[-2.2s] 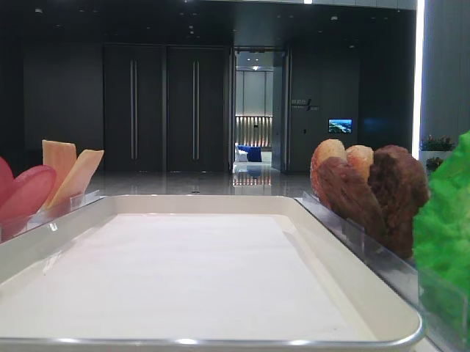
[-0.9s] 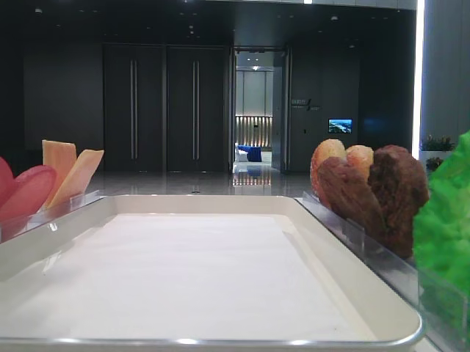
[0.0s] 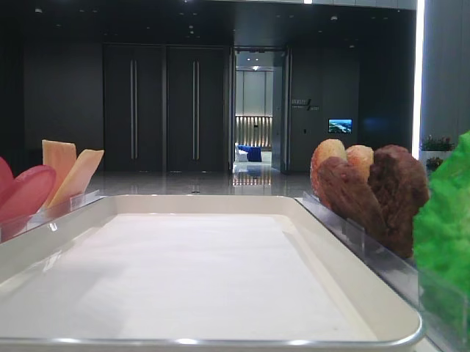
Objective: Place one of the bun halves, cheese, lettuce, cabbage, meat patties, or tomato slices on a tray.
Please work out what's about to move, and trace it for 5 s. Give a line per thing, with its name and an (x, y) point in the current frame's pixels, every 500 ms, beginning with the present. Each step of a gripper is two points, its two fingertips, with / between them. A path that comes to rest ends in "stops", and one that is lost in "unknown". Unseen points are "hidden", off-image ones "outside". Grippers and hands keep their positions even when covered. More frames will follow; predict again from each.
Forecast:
toasted bottom bun half: hidden hidden hidden hidden hidden hidden hidden hidden hidden (9, 117) (0, 83)

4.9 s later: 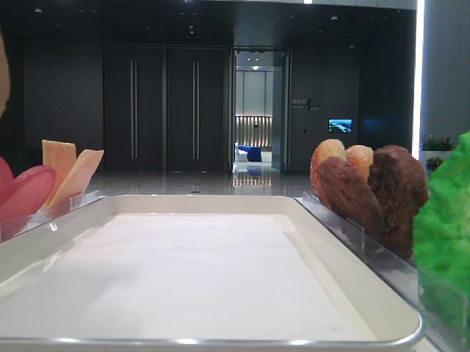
toasted bottom bun half: (0, 77) (3, 113) (50, 141) (96, 169) (134, 191) (152, 206) (168, 225) (172, 224) (165, 231) (160, 236) (143, 287)
black robot gripper: outside outside outside outside (130, 155)/(92, 177) (147, 177)/(112, 199) (162, 197)/(129, 219) (166, 196)/(134, 219) (180, 187)/(118, 235) (182, 187)/(102, 252) (136, 226)/(32, 292)

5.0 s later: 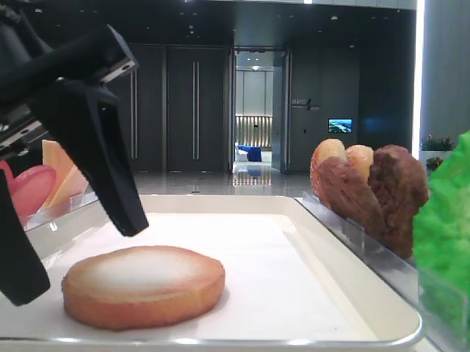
black robot gripper: (136, 230)/(32, 295) (138, 191)/(35, 260) (178, 16)/(90, 101) outside outside outside outside outside outside outside outside

